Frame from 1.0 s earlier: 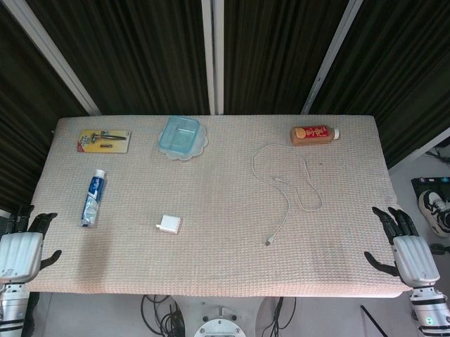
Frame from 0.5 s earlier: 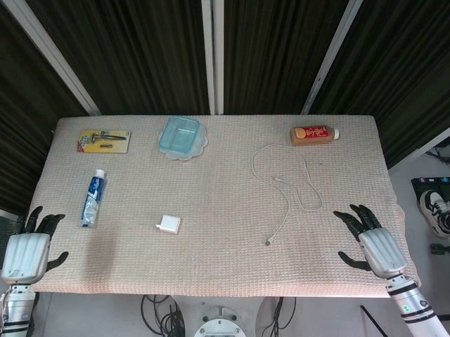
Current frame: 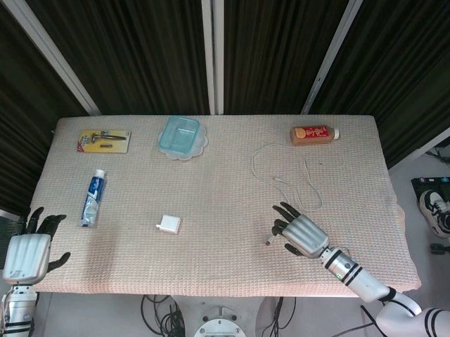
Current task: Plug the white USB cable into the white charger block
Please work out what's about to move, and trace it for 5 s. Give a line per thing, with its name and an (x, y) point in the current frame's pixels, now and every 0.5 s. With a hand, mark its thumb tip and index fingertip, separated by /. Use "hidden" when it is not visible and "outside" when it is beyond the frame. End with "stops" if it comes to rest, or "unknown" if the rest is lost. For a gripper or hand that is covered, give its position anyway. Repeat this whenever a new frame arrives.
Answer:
white USB cable: (286, 184) (286, 184) (286, 184) (286, 184) (286, 183) (287, 182) (288, 180) (289, 180) (289, 180) (285, 180) (277, 179)
white charger block: (169, 224) (169, 224) (169, 224) (169, 224) (169, 224) (169, 224) (169, 224) (169, 224) (172, 222) (174, 213) (176, 202)
left robot hand: (70, 253)/(66, 216) (70, 254)/(65, 217) (70, 254)/(67, 217) (70, 254)/(65, 217) (79, 251)/(79, 214) (120, 244)/(131, 210) (162, 237)/(174, 213) (165, 234)/(176, 212) (168, 231)/(177, 209) (171, 223)/(176, 200) (173, 213)/(176, 188)
right robot hand: (285, 245)/(274, 232) (276, 243)/(266, 233) (274, 242)/(266, 235) (273, 241)/(267, 236) (274, 235)/(269, 230) (281, 225)/(276, 219) (289, 210)/(285, 204) (290, 212)/(287, 206) (290, 212)/(286, 206) (267, 211)/(264, 204) (226, 204)/(222, 197)

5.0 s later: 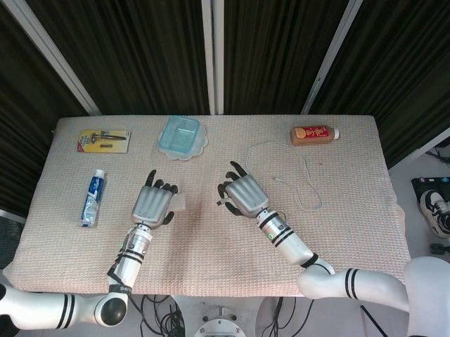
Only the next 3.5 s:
white USB cable: (277, 179) (271, 178) (271, 178) stops
white charger block: (176, 202) (182, 199) (187, 197) (189, 195) (189, 193) (190, 192) (191, 192) (180, 201)
left robot hand: (173, 213)/(176, 188) (179, 209)/(182, 184) (186, 207)/(188, 182) (187, 206)/(190, 180) (187, 205)/(191, 179) (189, 204)/(192, 178) (190, 204)/(193, 178) (178, 212)/(182, 186)
right robot hand: (226, 204)/(222, 197) (208, 198)/(204, 192) (207, 196)/(204, 190) (206, 195)/(204, 189) (205, 195)/(203, 189) (205, 197)/(202, 188) (207, 204)/(201, 183) (236, 202)/(229, 171)

